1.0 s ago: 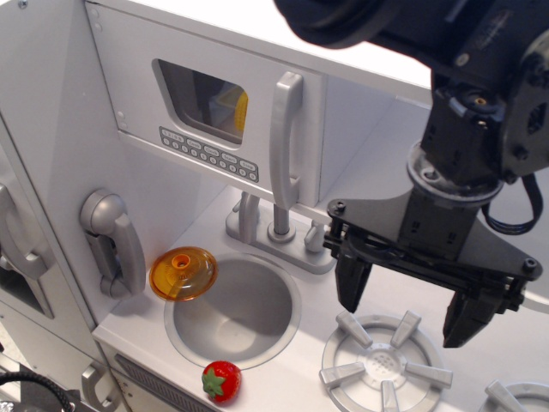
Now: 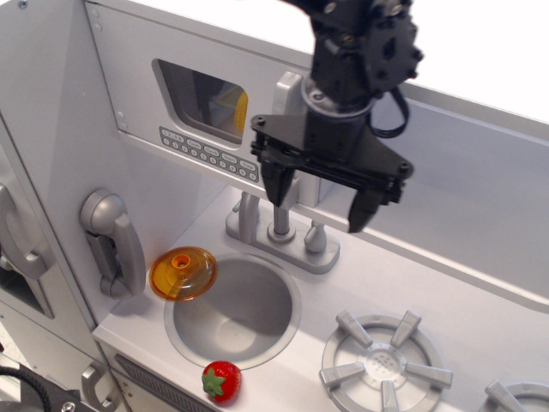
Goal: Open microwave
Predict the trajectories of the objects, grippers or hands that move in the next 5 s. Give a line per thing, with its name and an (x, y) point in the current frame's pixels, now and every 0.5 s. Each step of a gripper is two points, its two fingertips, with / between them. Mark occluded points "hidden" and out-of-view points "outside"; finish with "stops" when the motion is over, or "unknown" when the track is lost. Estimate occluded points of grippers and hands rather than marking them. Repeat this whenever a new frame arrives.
white microwave door: (213, 106) (213, 106) (213, 106) (212, 107) (207, 113) (202, 118) (202, 118) (202, 118) (202, 118) (182, 133) (139, 154)
black robot gripper: (277, 205)/(354, 232) (260, 192)/(335, 218) (250, 169)/(324, 190) (253, 152)/(310, 167) (242, 159)/(279, 168) (201, 192)/(247, 216) (225, 179)/(298, 217) (331, 169)/(411, 203) (365, 153)/(444, 181) (267, 161)/(336, 189) (182, 166)/(248, 195)

